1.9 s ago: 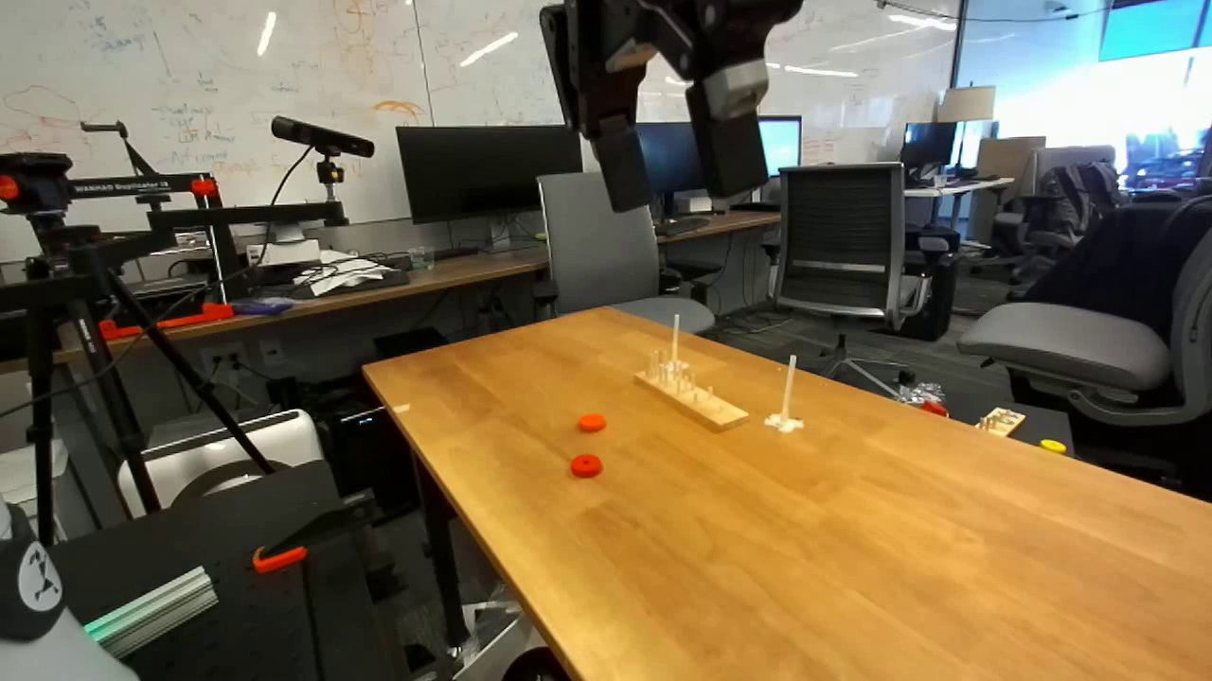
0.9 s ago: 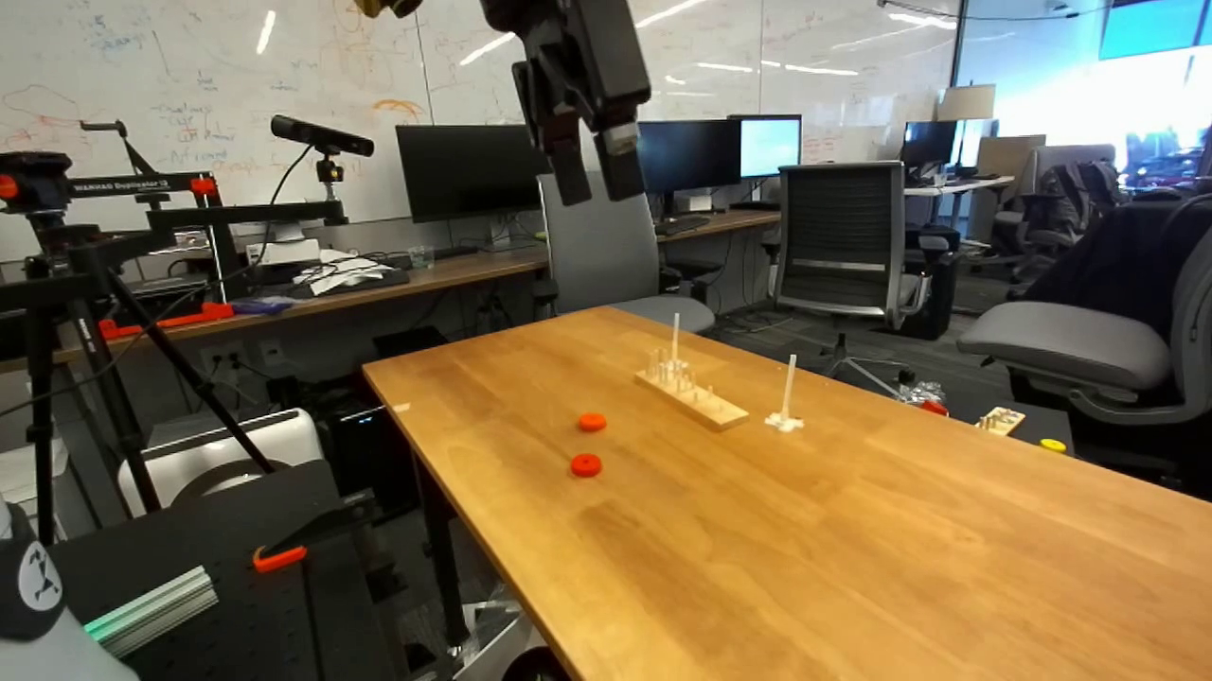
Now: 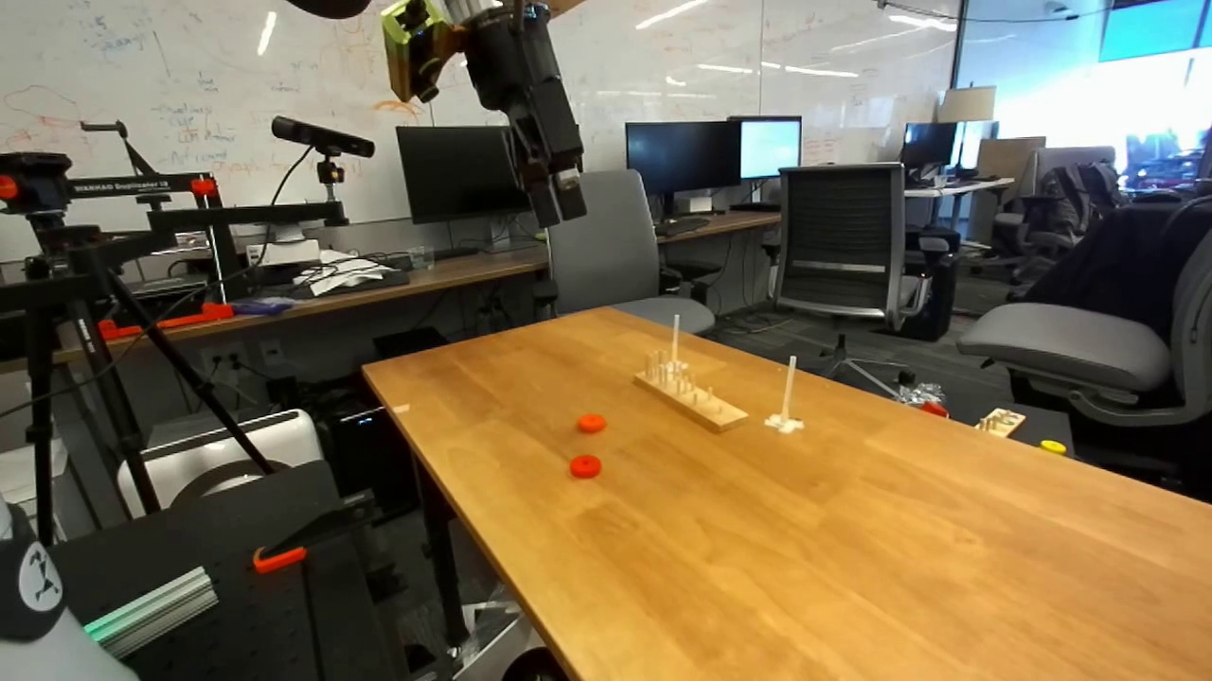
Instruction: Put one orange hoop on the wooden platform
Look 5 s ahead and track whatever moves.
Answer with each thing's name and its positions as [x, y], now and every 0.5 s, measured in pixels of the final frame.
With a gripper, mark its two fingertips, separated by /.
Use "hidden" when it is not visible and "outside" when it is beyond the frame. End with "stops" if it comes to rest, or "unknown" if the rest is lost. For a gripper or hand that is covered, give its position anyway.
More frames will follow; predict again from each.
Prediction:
orange hoop: [591, 422] [591, 422] [591, 422] [591, 422] [591, 422] [591, 422] [591, 422] [591, 422] [600, 417] [615, 409] [629, 401]
gripper: [578, 216]/[552, 225] [585, 303]/[541, 294] [593, 374]/[546, 355] [599, 381]/[555, 361] [588, 404]/[553, 380] [599, 435]/[569, 409] [604, 445]/[576, 421] [594, 431]/[579, 420] [599, 431]/[585, 419] [608, 430]/[595, 418] [632, 411]/[620, 399]

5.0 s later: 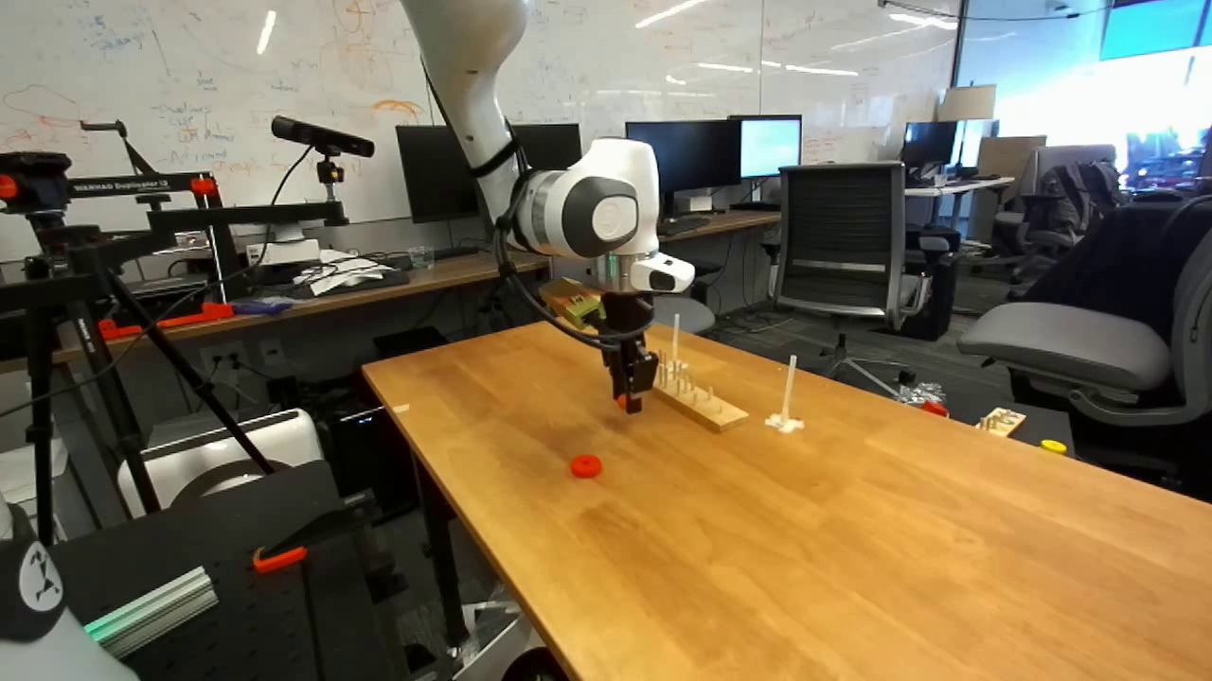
orange hoop: [629, 401] [642, 389] [637, 396] [618, 407] [608, 397] [599, 386] [592, 379] [590, 375] [592, 374] [607, 357] [632, 330]
gripper: [632, 411]/[620, 399] [649, 395]/[638, 384] [645, 408]/[634, 401] [623, 416]/[606, 418] [613, 409]/[589, 417] [609, 395]/[588, 396] [604, 381]/[583, 376] [601, 378]/[581, 373] [601, 378]/[581, 374] [622, 363]/[598, 364] [645, 330]/[625, 326]

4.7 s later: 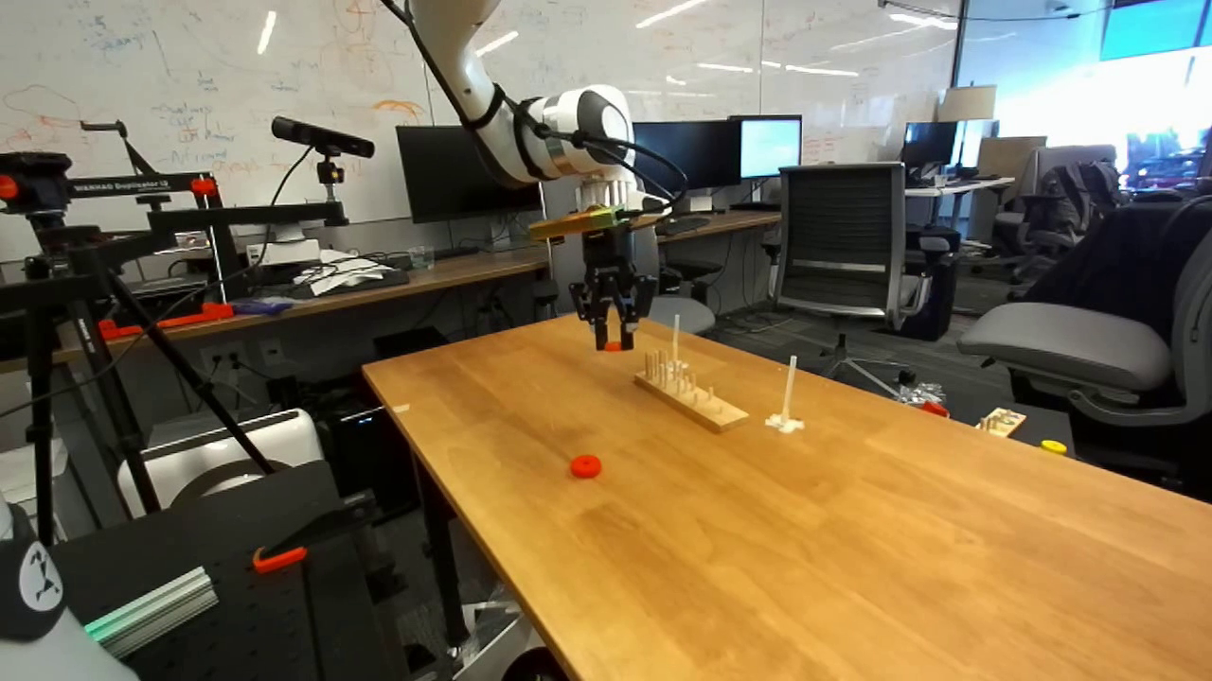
orange hoop: [614, 346] [642, 321] [664, 339] [672, 344] [674, 343] [678, 346] [686, 353] [693, 359] [694, 370] [694, 377] [696, 382]
gripper: [628, 349]/[605, 349] [655, 326]/[635, 321] [685, 344]/[663, 341] [673, 344]/[650, 346] [677, 344]/[654, 347] [699, 335]/[676, 343] [696, 353]/[672, 358] [708, 360]/[684, 363] [708, 372]/[684, 373] [709, 379]/[685, 380] [711, 385]/[687, 386]

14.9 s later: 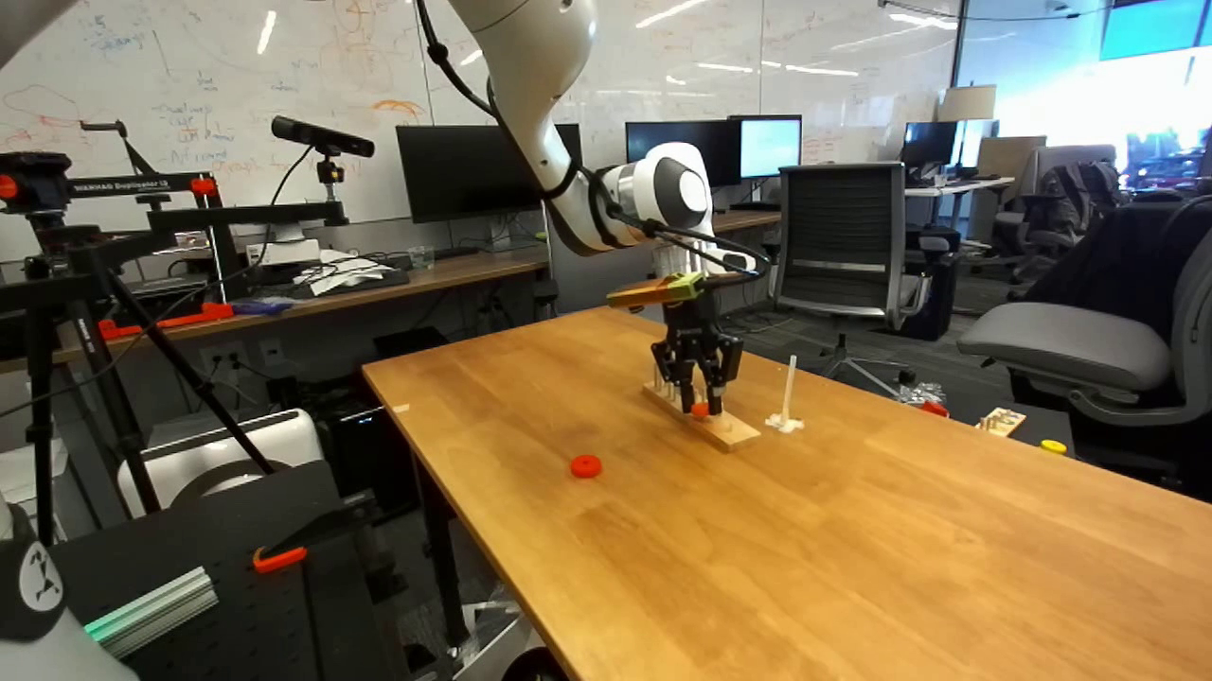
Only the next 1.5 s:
gripper: [716, 413]/[692, 412] [723, 410]/[686, 408] [727, 384]/[676, 384] [708, 322]/[658, 330]

